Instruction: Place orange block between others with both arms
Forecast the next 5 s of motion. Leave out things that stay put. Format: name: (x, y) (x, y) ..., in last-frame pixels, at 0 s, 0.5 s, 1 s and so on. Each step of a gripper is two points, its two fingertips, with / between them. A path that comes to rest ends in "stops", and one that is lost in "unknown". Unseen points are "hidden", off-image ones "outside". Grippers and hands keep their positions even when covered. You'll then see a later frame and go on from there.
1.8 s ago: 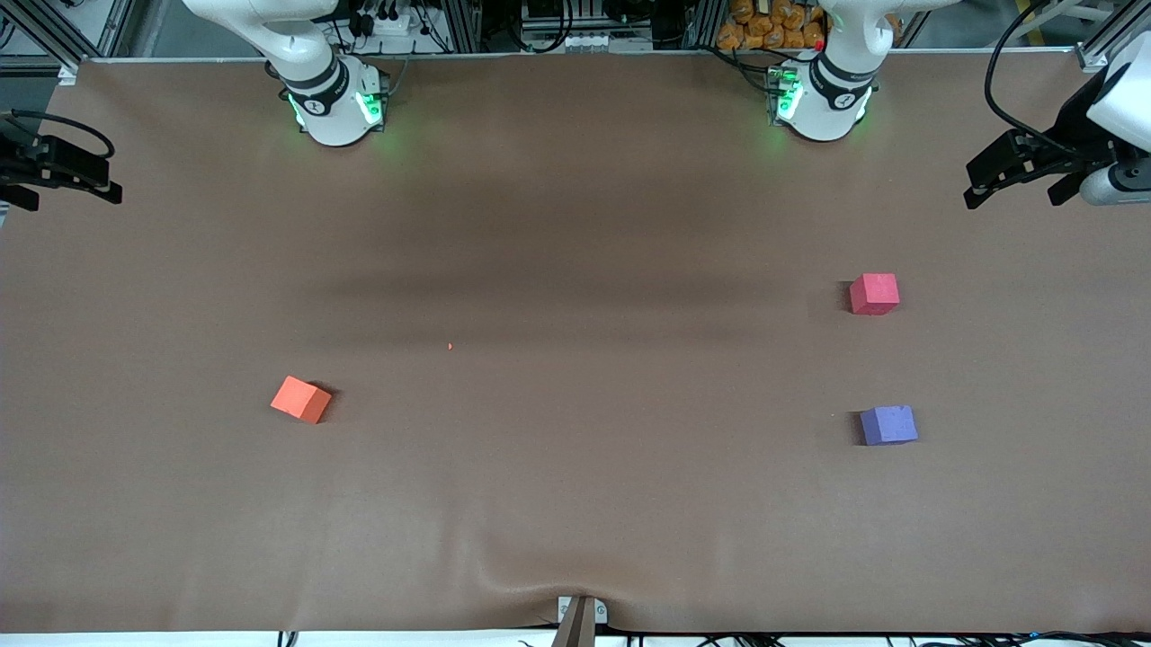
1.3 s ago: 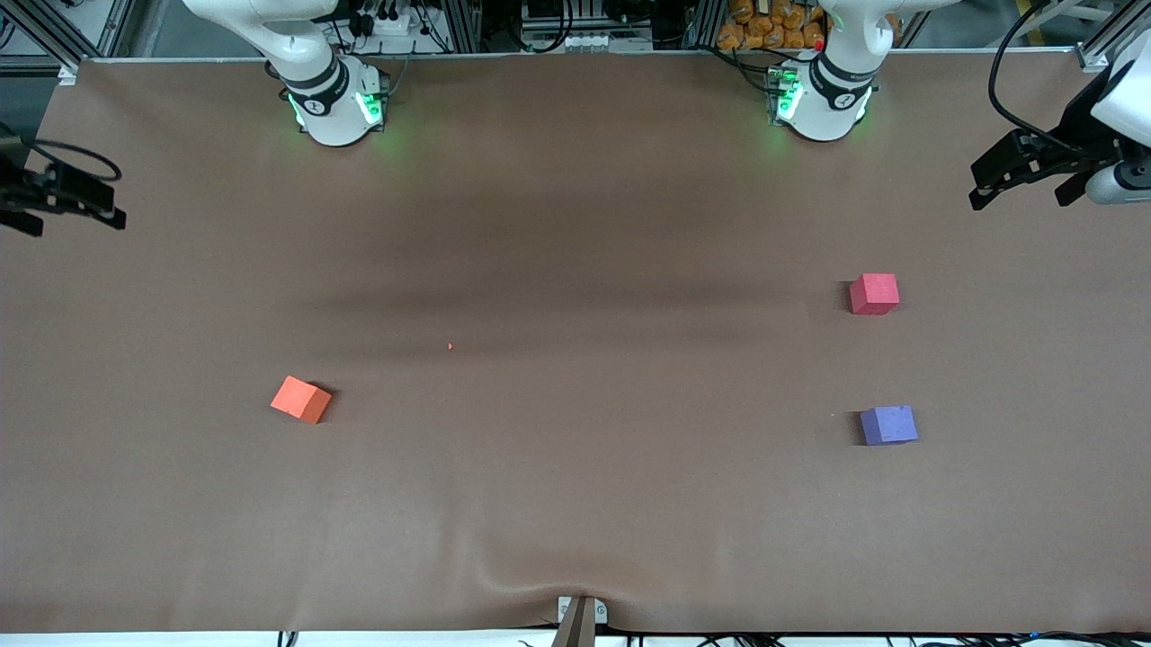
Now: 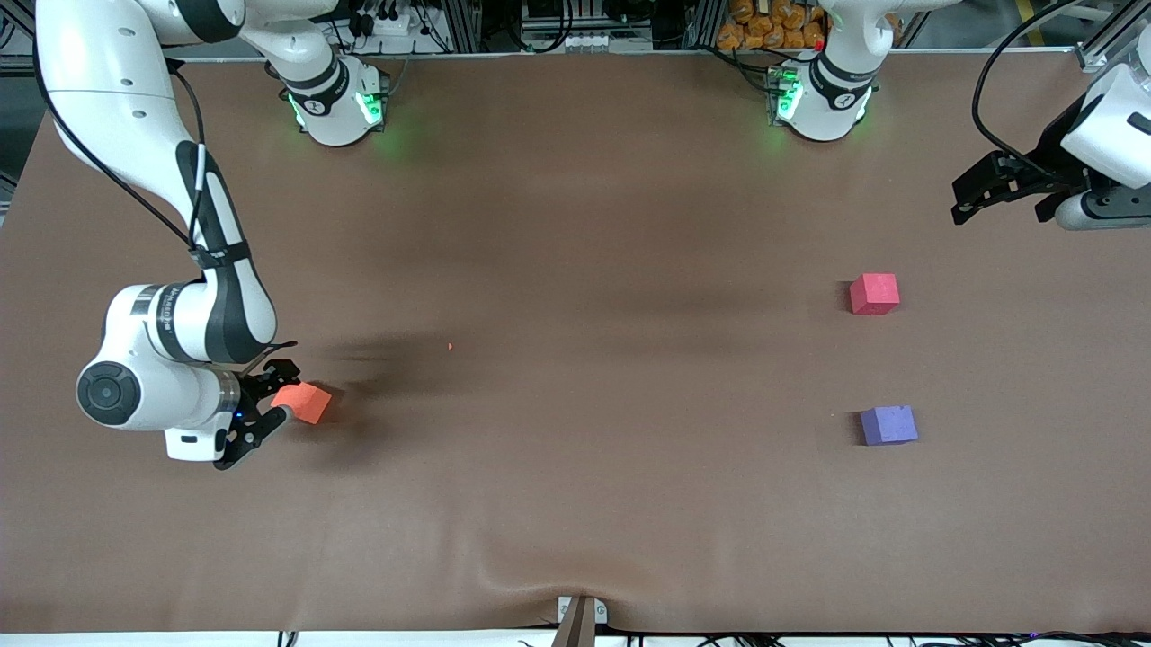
orange block: (300, 399) (300, 399) (300, 399) (302, 400) (342, 416) (453, 378) (542, 344) (583, 332) (594, 327) stops
robot's left gripper: (959, 219)/(1035, 215) (957, 219)/(1034, 216) (952, 224)/(1028, 220) (955, 223)/(1030, 220) (967, 219)/(1044, 215) (971, 213)/(1048, 208) (986, 212)/(1063, 205) stops
robot's right gripper: (252, 415)/(292, 381) (268, 419)/(303, 382) (280, 416)/(311, 378) (291, 420)/(311, 390) (318, 429)/(336, 407) (438, 390)/(463, 378) (533, 347)/(559, 341) (573, 334)/(598, 330) (585, 328)/(610, 325) (575, 332)/(615, 328) (552, 343)/(599, 340)

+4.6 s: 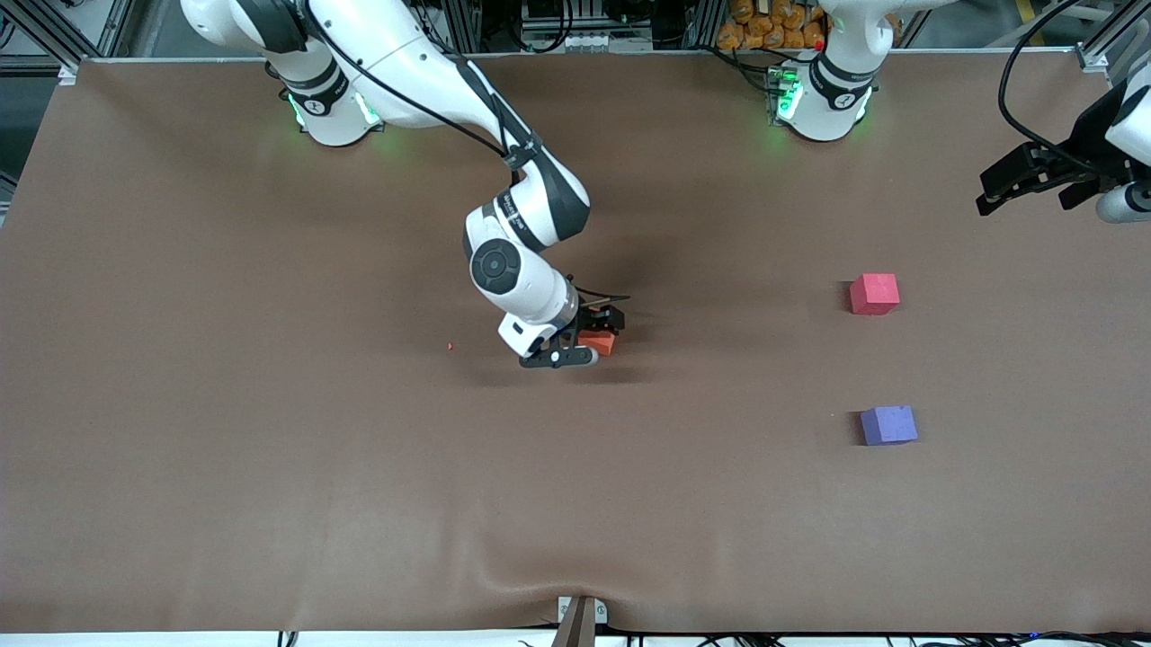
robot's right gripper: (570, 335)/(614, 331) (542, 343)/(590, 341) (387, 309)/(446, 307) (228, 233)/(297, 232) (82, 207)/(160, 200) (18, 204)/(102, 198) (23, 206)/(106, 199) (19, 208)/(102, 200) (9, 207)/(91, 200) stops

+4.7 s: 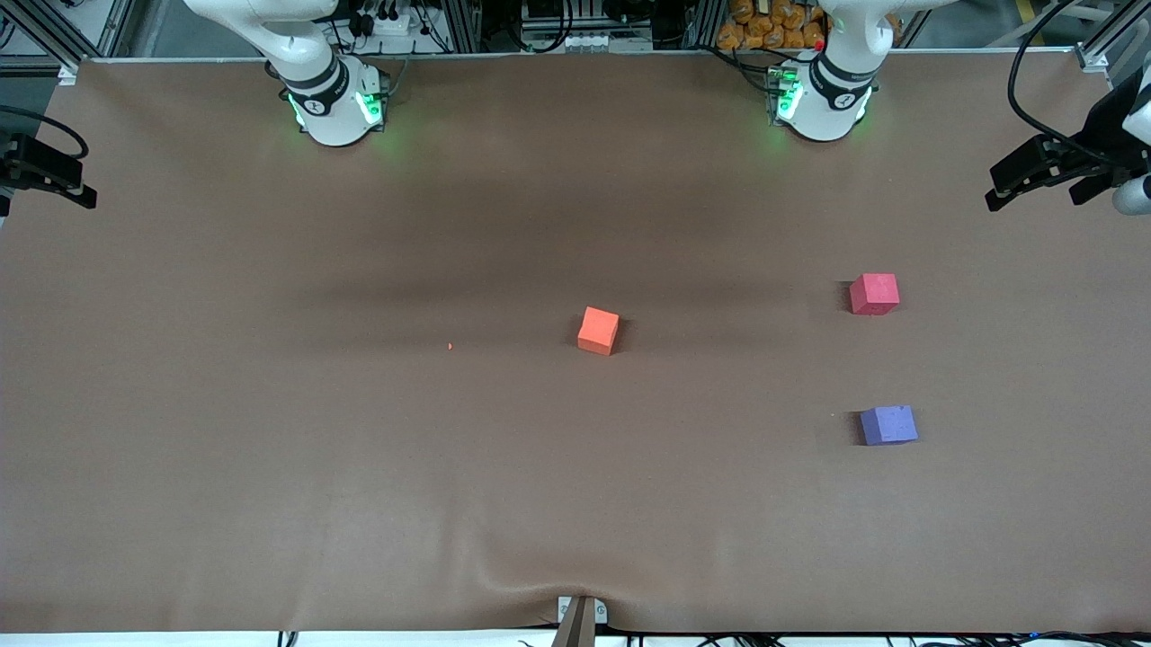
orange block: (599, 331) (599, 331) (599, 331) (599, 331) (599, 331) (599, 331) (599, 331) (599, 331) (599, 331) (601, 332) (619, 345)
robot's left gripper: (993, 205)/(1070, 198) (991, 205)/(1068, 198) (944, 206)/(1020, 204) (723, 261)/(786, 250) (583, 281)/(633, 257) (557, 314)/(597, 284) (571, 330)/(599, 291) (592, 339)/(608, 296) (596, 341)/(610, 298) (593, 348)/(607, 305) (593, 346)/(604, 320)

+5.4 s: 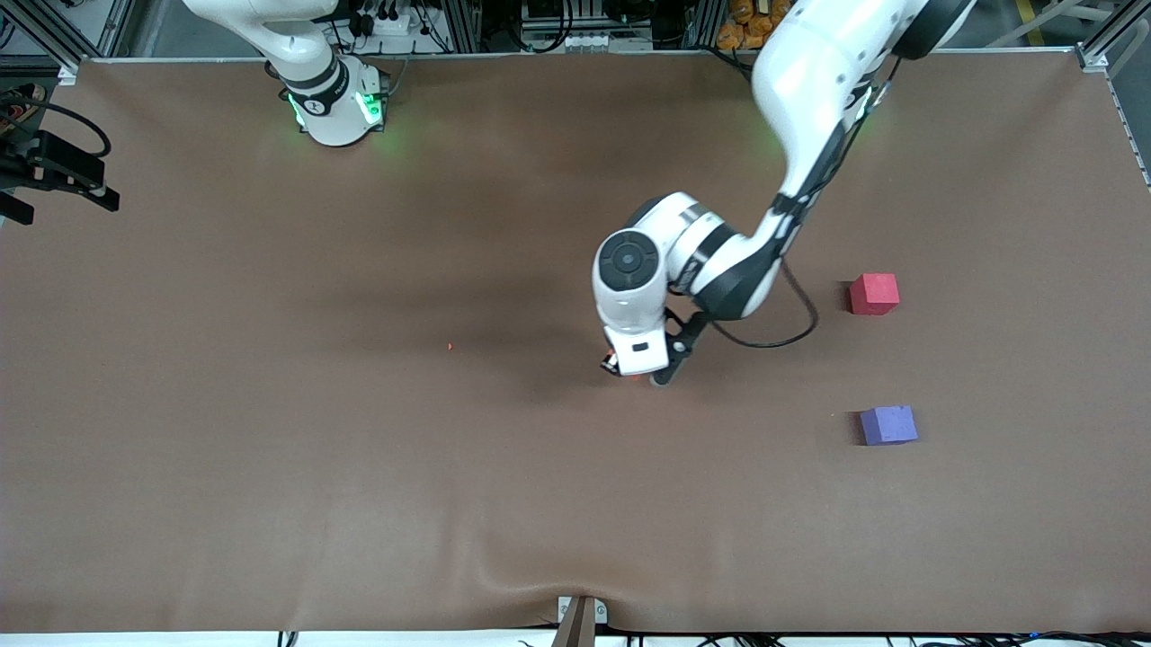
orange block: (633, 356) (736, 338) (830, 341) (852, 348) (868, 355) (883, 361) stops
robot's left gripper: (627, 364)/(644, 339) (722, 346)/(748, 326) (822, 343)/(852, 330) (857, 367)/(886, 360) (870, 367)/(898, 363) (875, 364)/(903, 361) (874, 364)/(902, 362) (871, 364)/(899, 362) (866, 364)/(902, 362) (871, 382)/(925, 380) (922, 342)/(993, 336)
robot's right gripper: (35, 216)/(115, 204) (36, 216)/(116, 203) (35, 216)/(115, 203) (41, 217)/(120, 202) (49, 217)/(124, 201) (39, 213)/(116, 199) (48, 185)/(126, 172) (30, 171)/(111, 160) outside/(77, 140) (22, 141)/(102, 133) (21, 145)/(102, 136)

